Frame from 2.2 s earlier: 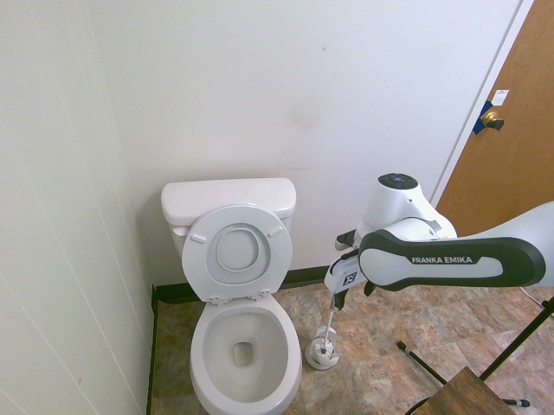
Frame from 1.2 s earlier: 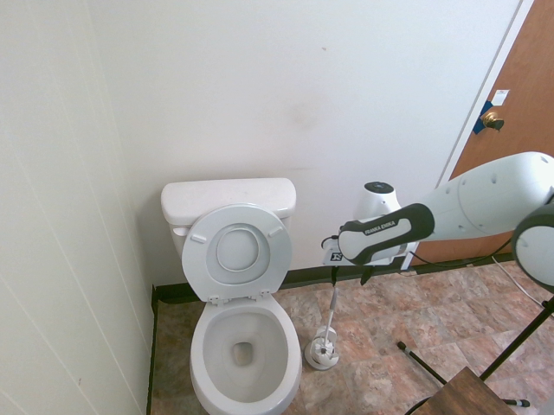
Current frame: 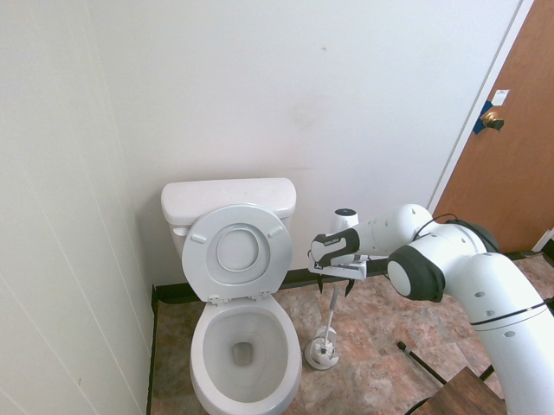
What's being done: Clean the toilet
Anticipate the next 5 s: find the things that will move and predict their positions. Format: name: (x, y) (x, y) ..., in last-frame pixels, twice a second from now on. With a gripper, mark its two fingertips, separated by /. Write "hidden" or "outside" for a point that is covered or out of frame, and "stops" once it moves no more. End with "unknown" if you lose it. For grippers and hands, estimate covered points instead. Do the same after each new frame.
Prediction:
white toilet brush: (327, 330) (327, 330) (327, 330) (327, 330) (328, 329) (329, 328) (330, 319) (333, 304) (322, 296) (295, 303) (265, 315)
robot gripper: (321, 294)/(345, 297) (320, 297)/(343, 300) (322, 300)/(342, 303) (326, 302)/(338, 304) (328, 302)/(336, 304) (330, 302)/(335, 303) (332, 292)/(337, 293) (340, 276)/(346, 277) (330, 271)/(336, 272) (301, 282)/(307, 283) (266, 298)/(272, 298)

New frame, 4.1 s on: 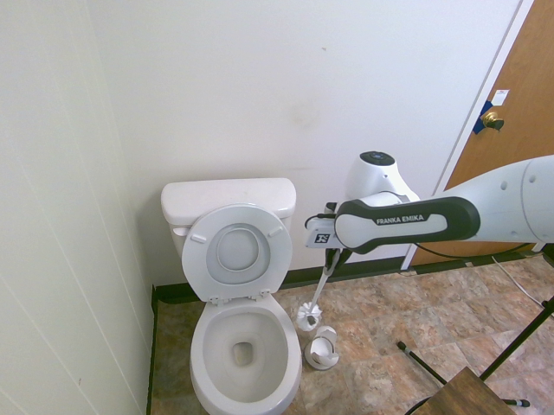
white toilet brush: (318, 295) (287, 306) (257, 318) (233, 327) hidden hidden hidden (236, 327) (240, 324) (248, 319) (284, 305)
robot gripper: (326, 271)/(332, 271) (292, 286)/(298, 287) (257, 302)/(263, 302) (230, 318)/(236, 317) (231, 335)/(238, 334) (233, 346)/(239, 345) (233, 332)/(239, 332) (234, 319)/(240, 318) (239, 307)/(245, 306) (249, 296)/(255, 295) (288, 275)/(294, 275)

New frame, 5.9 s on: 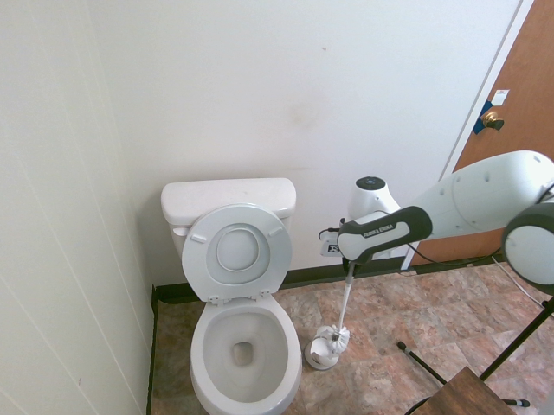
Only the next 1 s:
robot gripper: (346, 277)/(352, 278) (343, 281)/(348, 282) (339, 285)/(345, 286)

